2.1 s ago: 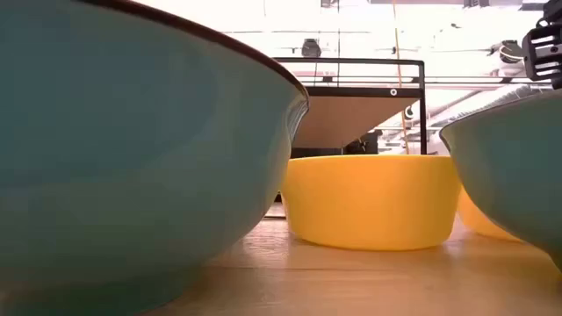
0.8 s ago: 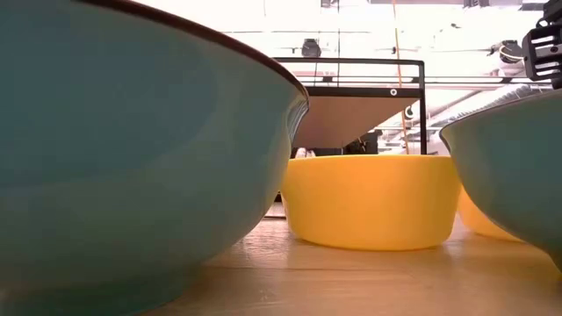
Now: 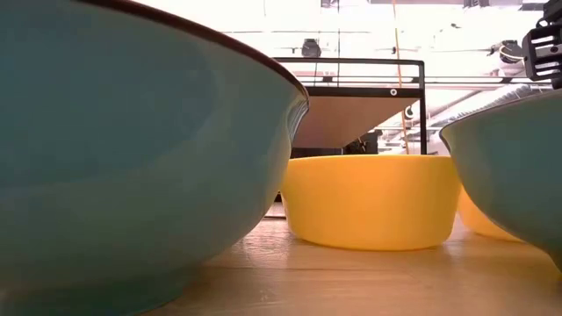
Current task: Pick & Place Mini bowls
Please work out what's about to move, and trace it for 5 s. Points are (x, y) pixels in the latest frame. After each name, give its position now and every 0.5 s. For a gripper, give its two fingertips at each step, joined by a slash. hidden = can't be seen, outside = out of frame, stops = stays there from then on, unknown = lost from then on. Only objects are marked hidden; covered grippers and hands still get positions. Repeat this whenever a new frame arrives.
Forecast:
right gripper: outside outside outside (432, 88)/(437, 87) (446, 98)/(451, 96) (458, 106)/(462, 104) (458, 106)/(462, 104) (458, 106)/(462, 104) (457, 104)/(461, 103) (454, 82)/(459, 80) (450, 23)/(456, 19)

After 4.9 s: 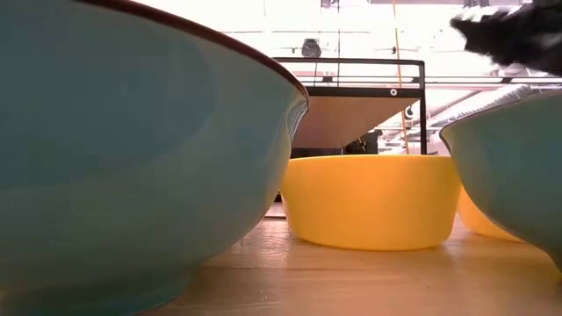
yellow mini bowl: (518, 201) (518, 201) (518, 201) (518, 201) (518, 201) (519, 200) (520, 199) (521, 197) hidden (529, 60) (433, 52)
right gripper: (450, 23)/(456, 19) outside outside outside (480, 92)/(458, 62) (492, 121)/(473, 98) (504, 149)/(489, 133) (516, 177)/(504, 169) (520, 160)/(509, 153) (511, 35)/(501, 28) (430, 38)/(426, 35)

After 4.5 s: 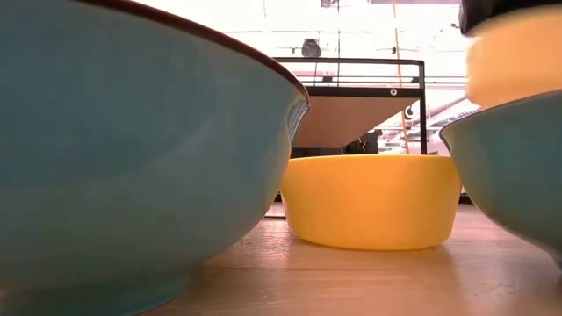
yellow mini bowl: (529, 60) (433, 52) (337, 43) (280, 39) hidden hidden hidden hidden hidden hidden hidden
right gripper: (511, 35)/(501, 28) (430, 38)/(426, 35) (348, 41)/(351, 42) (305, 44)/(310, 46) (320, 47)/(320, 46) (334, 51)/(329, 45) outside outside outside outside outside

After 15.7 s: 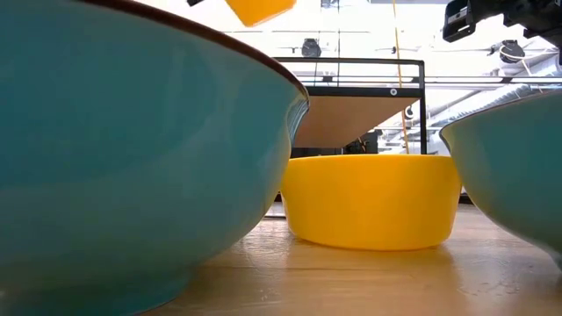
yellow mini bowl: (259, 2) (303, 39) hidden hidden hidden hidden hidden hidden hidden hidden hidden
yellow mini bowl: (259, 2) (303, 39) hidden hidden hidden hidden hidden hidden hidden hidden hidden
left gripper: outside (276, 45)/(283, 38) (280, 62)/(287, 56) (285, 79)/(292, 74) (284, 83)/(295, 76) (277, 48)/(282, 40) outside outside outside outside outside
right gripper: outside outside outside outside outside outside outside outside (416, 4)/(421, 3) (403, 6)/(397, 1) (349, 85)/(337, 67)

